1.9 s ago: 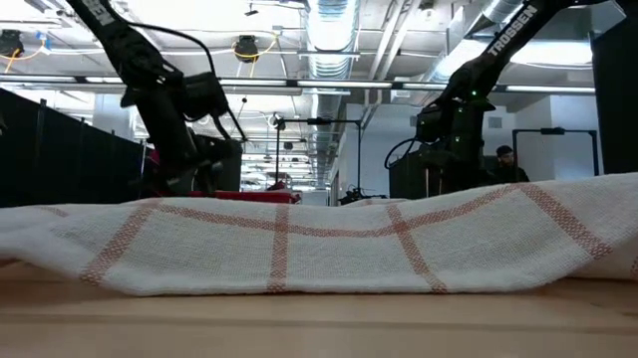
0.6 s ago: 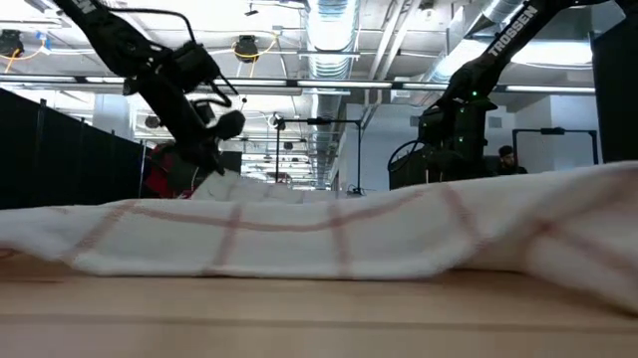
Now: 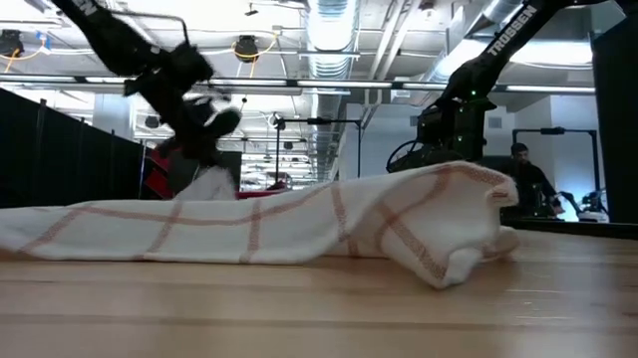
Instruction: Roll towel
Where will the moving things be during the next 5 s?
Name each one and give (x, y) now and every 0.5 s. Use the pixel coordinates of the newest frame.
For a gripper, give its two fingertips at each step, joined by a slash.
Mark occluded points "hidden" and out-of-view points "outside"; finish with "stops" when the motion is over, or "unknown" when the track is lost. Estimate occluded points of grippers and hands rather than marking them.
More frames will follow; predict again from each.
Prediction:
white towel with red checks: (277, 221) (277, 222) (277, 222) (277, 222) (277, 222) (276, 222) (277, 227) (278, 236) (282, 242) (291, 249) (310, 270)
robot's left gripper: (219, 169)/(219, 169) (216, 139)/(224, 136) (192, 134)/(194, 123) (184, 138)/(187, 132) (181, 200)/(185, 200) (174, 220)/(179, 220) (178, 225)/(184, 225) (180, 239)/(185, 239) stops
robot's right gripper: (459, 211)/(459, 211) (448, 192)/(448, 192) (423, 157)/(423, 157) (437, 167)/(437, 167) (404, 171)/(404, 171) (402, 234)/(402, 234) (487, 249)/(487, 249) outside (424, 198)/(424, 198) (423, 285)/(423, 285) outside

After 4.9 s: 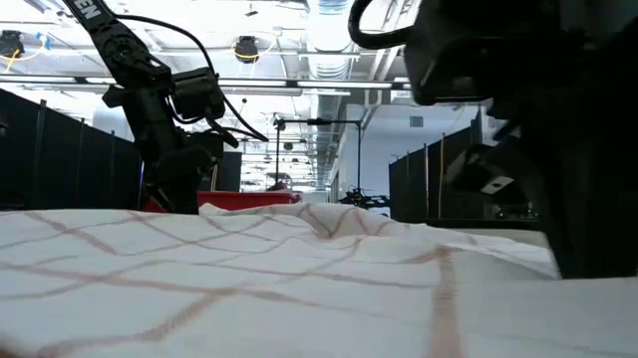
robot's left gripper: (178, 238)/(183, 238) (177, 233)/(182, 233) (170, 234)/(174, 234) (170, 234)/(174, 233) (168, 235)/(172, 234) (160, 234)/(164, 234) (163, 176)/(162, 173) (156, 175)/(153, 172) (127, 140)/(115, 133) outside outside
robot's right gripper: (631, 355)/(630, 355) (491, 220)/(491, 220) (293, 188)/(293, 188) (287, 249)/(287, 249) (332, 307)/(332, 307) outside (369, 274)/(369, 274) (388, 241)/(370, 252) (518, 142)/(484, 159) outside outside

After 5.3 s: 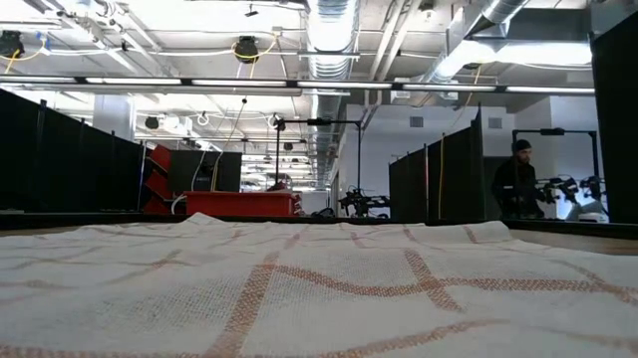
white towel with red checks: (319, 274) (319, 276) (319, 276) (319, 276) (319, 277) (319, 277) (319, 278) (319, 279) (325, 221) (326, 177) (309, 189)
robot's left gripper: outside outside outside outside outside outside outside outside outside (164, 2)/(164, 2) (194, 92)/(194, 92)
robot's right gripper: outside outside outside outside outside outside outside outside outside outside (442, 89)/(442, 89)

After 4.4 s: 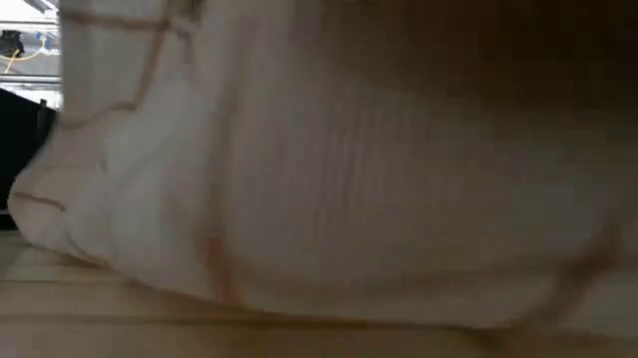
white towel with red checks: (329, 174) (312, 186) (295, 199) (295, 207) (299, 209) (297, 219) (295, 225) (295, 225) (295, 225) (291, 225) (277, 224)
robot's left gripper: outside (190, 81)/(190, 81) (197, 120)/(197, 120) (217, 151)/(217, 151) (220, 166)/(220, 166) (213, 179)/(217, 178) (204, 176)/(215, 174) (209, 189)/(221, 188) (211, 210)/(223, 211) (199, 208)/(199, 208) (179, 206)/(180, 206)
robot's right gripper: outside (469, 75)/(469, 75) (413, 127)/(413, 127) (409, 161)/(409, 161) (415, 184)/(415, 184) (405, 191)/(406, 192) (395, 181)/(399, 185) (392, 180)/(397, 184) (396, 182)/(401, 186) (402, 184)/(406, 188) (406, 185)/(410, 189)

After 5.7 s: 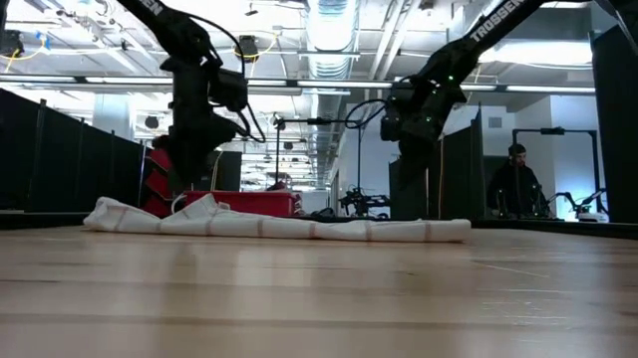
white towel with red checks: (273, 224) (273, 224) (273, 224) (280, 226) (284, 228) (277, 229) (272, 230) (281, 231) (285, 232) stops
robot's left gripper: (186, 184)/(194, 183) (144, 210)/(152, 209) (146, 211)/(153, 210) (109, 224)/(116, 224) (127, 214)/(137, 212) (123, 209)/(133, 206) (80, 223)/(90, 221) (64, 226)/(77, 222) (109, 180)/(111, 165) (117, 176)/(99, 174) (88, 199)/(67, 198)
robot's right gripper: (400, 185)/(400, 188) (393, 192)/(392, 196) (403, 211)/(404, 214) (406, 224)/(409, 227) (412, 221)/(413, 225) (397, 186)/(394, 192) (423, 231)/(419, 236) (444, 240)/(435, 246) (434, 182)/(423, 189) (454, 157)/(442, 169) (456, 218)/(448, 221)

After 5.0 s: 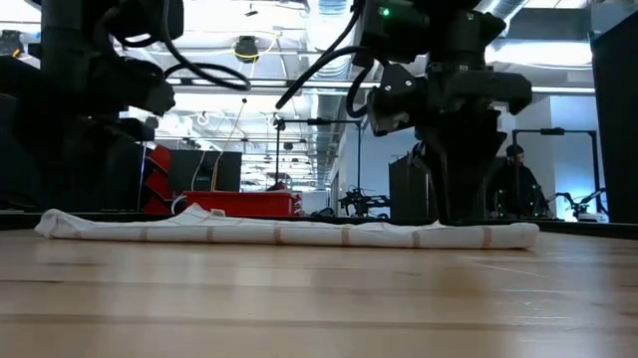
white towel with red checks: (286, 232) (294, 233) (301, 234) (309, 236) (311, 225) (296, 217) (291, 219) (292, 225) (293, 231) stops
robot's left gripper: (88, 199)/(67, 198) (92, 218)/(70, 221) (110, 238)/(96, 245) (98, 242)/(98, 242) (56, 199)/(56, 199) (114, 193)/(114, 193) (128, 214)/(128, 214) (133, 216)/(131, 215) (165, 192)/(157, 188) (133, 169)/(129, 159) (98, 192)/(95, 187)
robot's right gripper: (456, 218)/(448, 221) (479, 242)/(467, 243) (472, 245)/(461, 246) (508, 261)/(508, 261) (551, 218)/(551, 218) (501, 206)/(501, 206) (489, 219)/(489, 219) (500, 233)/(499, 235) (494, 201)/(491, 210) (460, 176)/(455, 189) (466, 210)/(461, 220)

